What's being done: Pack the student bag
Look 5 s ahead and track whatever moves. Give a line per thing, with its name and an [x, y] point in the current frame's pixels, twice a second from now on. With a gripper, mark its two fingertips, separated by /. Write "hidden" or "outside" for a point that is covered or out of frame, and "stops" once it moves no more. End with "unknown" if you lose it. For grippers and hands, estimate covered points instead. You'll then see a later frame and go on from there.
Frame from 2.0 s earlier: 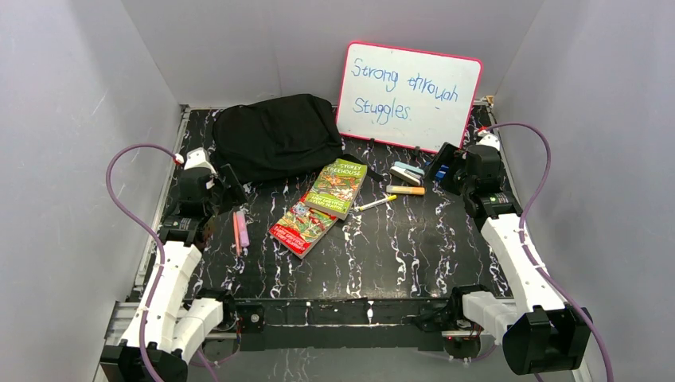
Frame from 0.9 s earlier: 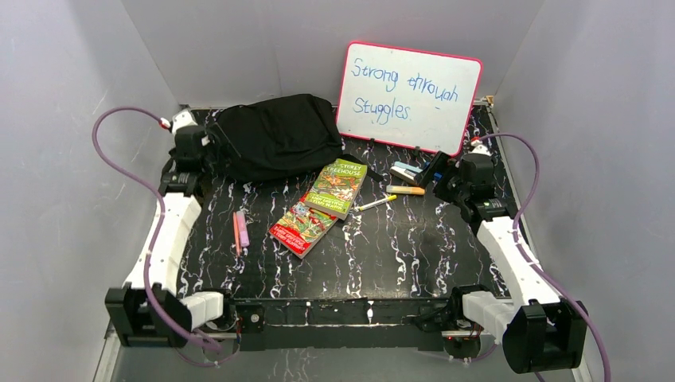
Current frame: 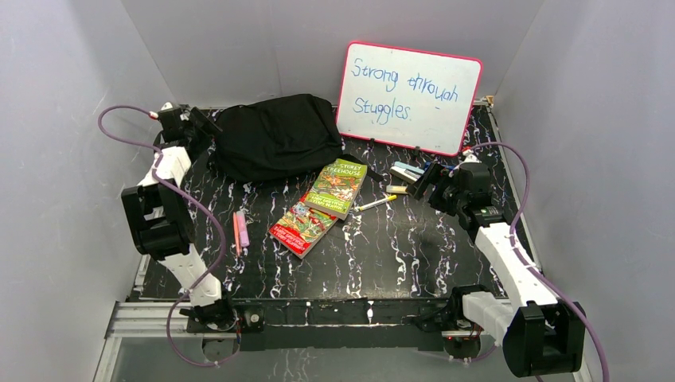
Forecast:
black backpack: [277, 137] [277, 137] [276, 136] [261, 121] [248, 95] [248, 80] [316, 115] [329, 148] [348, 176] [341, 199] [337, 213]
robot's left gripper: [204, 149]/[219, 133] [220, 153]/[230, 139] [229, 136]/[229, 136] [209, 95]/[209, 95] [200, 58]/[200, 57] [230, 31]/[230, 31] [280, 62]/[280, 62] [320, 107]/[320, 107] [335, 127]/[335, 127] [310, 167]/[310, 167] [301, 180]/[301, 180]
robot's right gripper: [409, 188]/[432, 199] [408, 189]/[431, 200] [409, 190]/[432, 201] [411, 191]/[434, 203] [410, 192]/[434, 203] [411, 191]/[434, 202] [421, 186]/[446, 197] [426, 184]/[452, 193] [427, 183]/[452, 193] [409, 204]/[428, 218] [391, 219]/[409, 232]

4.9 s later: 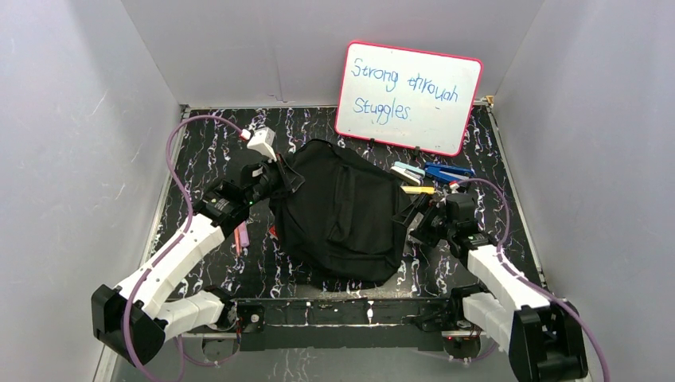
black backpack: [337, 213] [337, 215] [331, 188] [322, 183] [328, 202] [325, 203] [325, 203] [325, 203] [325, 202] [321, 192] [308, 154]
robot's left gripper: [302, 179]/[302, 179] [296, 186]/[296, 186] [284, 200]/[284, 200] [308, 222]/[308, 222] [303, 231]/[316, 226] [271, 198]/[297, 194] [253, 169]/[276, 162] [267, 149]/[288, 148] [287, 160]/[300, 161] [290, 145]/[290, 145] [247, 113]/[247, 113]
robot's right gripper: [393, 217]/[411, 232] [393, 224]/[398, 227] [381, 162]/[381, 162] [338, 128]/[338, 128] [326, 131]/[343, 120] [358, 134]/[385, 131] [358, 203]/[380, 214] [354, 219]/[375, 234] [353, 230]/[367, 240] [361, 225]/[362, 225] [369, 173]/[370, 173]

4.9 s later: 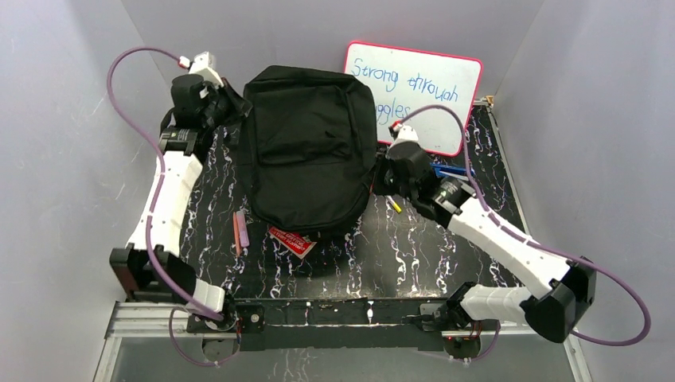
black backpack: [307, 151] [313, 170] [316, 184] [318, 196] stops
robot's left gripper: [250, 106]/[250, 106] [250, 171]/[250, 171] [255, 203]/[256, 202] [236, 200]/[252, 186] [251, 199]/[266, 186] [259, 218]/[272, 205] [264, 222]/[278, 209] [265, 224]/[278, 211] [265, 224]/[278, 211] [265, 224]/[279, 211] [276, 232]/[289, 220]
robot's right gripper: [366, 178]/[366, 178] [382, 155]/[383, 155] [367, 161]/[370, 160] [368, 147]/[387, 142] [369, 156]/[385, 151] [305, 227]/[317, 216] [303, 240]/[313, 230] [300, 235]/[307, 229] [299, 232]/[305, 227] [301, 228]/[304, 226] [302, 226]/[302, 226]

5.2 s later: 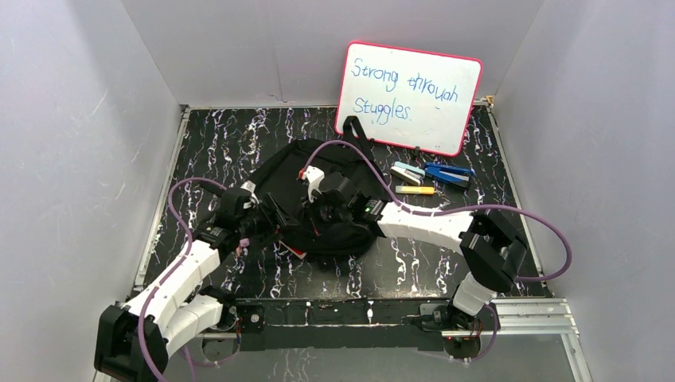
robot's left gripper: [284, 236]/[297, 225] [287, 237]/[300, 226] [293, 237]/[293, 236] [293, 236]/[293, 236] [286, 210]/[293, 208] [298, 211]/[305, 219] [320, 230]/[321, 247] [330, 236]/[329, 253] [329, 226]/[329, 242] [330, 236]/[329, 249] [331, 240]/[331, 240]
robot's right gripper: [301, 226]/[301, 226] [303, 227]/[303, 227] [309, 227]/[309, 227] [321, 229]/[321, 229] [328, 223]/[328, 223] [343, 215]/[343, 215] [348, 218]/[348, 218] [347, 219]/[347, 219] [347, 221]/[347, 221] [347, 220]/[347, 220] [363, 216]/[363, 216]

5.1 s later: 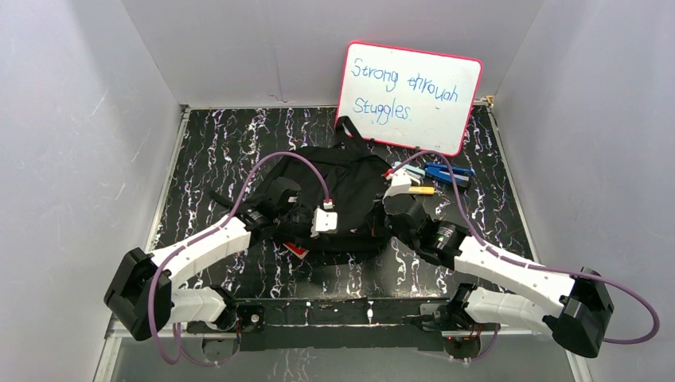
black backpack: [321, 197] [321, 199] [320, 202] [315, 203] [310, 207] [303, 219] [303, 223] stops
robot's left gripper: [330, 240]/[330, 240] [322, 244]/[322, 244] [310, 246]/[310, 246] [300, 239]/[302, 249] [343, 231]/[347, 253] [358, 244]/[366, 268] [341, 238]/[353, 256] [339, 237]/[352, 257] [339, 247]/[343, 253] [340, 259]/[340, 259] [339, 267]/[339, 267]
robot's right gripper: [368, 215]/[368, 215] [387, 199]/[387, 199] [408, 181]/[408, 181] [383, 161]/[383, 161] [358, 191]/[358, 191] [346, 216]/[346, 216] [354, 214]/[354, 214] [355, 214]/[355, 214] [355, 215]/[355, 215] [361, 195]/[361, 195] [358, 177]/[358, 177]

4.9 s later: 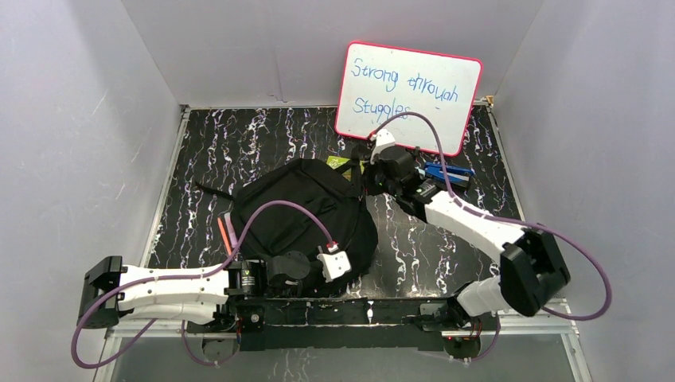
robot's left gripper: [339, 267]/[339, 267] [337, 267]/[337, 267] [335, 261]/[335, 261] [335, 266]/[337, 272] [324, 240]/[337, 257] [322, 227]/[341, 238] [323, 224]/[339, 230] [334, 237]/[344, 241] [335, 232]/[335, 232] [336, 219]/[336, 219] [331, 211]/[331, 211]
robot's right gripper: [362, 178]/[362, 178] [344, 175]/[344, 175] [343, 174]/[343, 174] [361, 147]/[372, 144] [372, 160]/[388, 158] [369, 192]/[385, 194] [367, 203]/[383, 206] [367, 204]/[383, 207] [354, 226]/[371, 227] [344, 235]/[363, 237] [343, 236]/[351, 236]

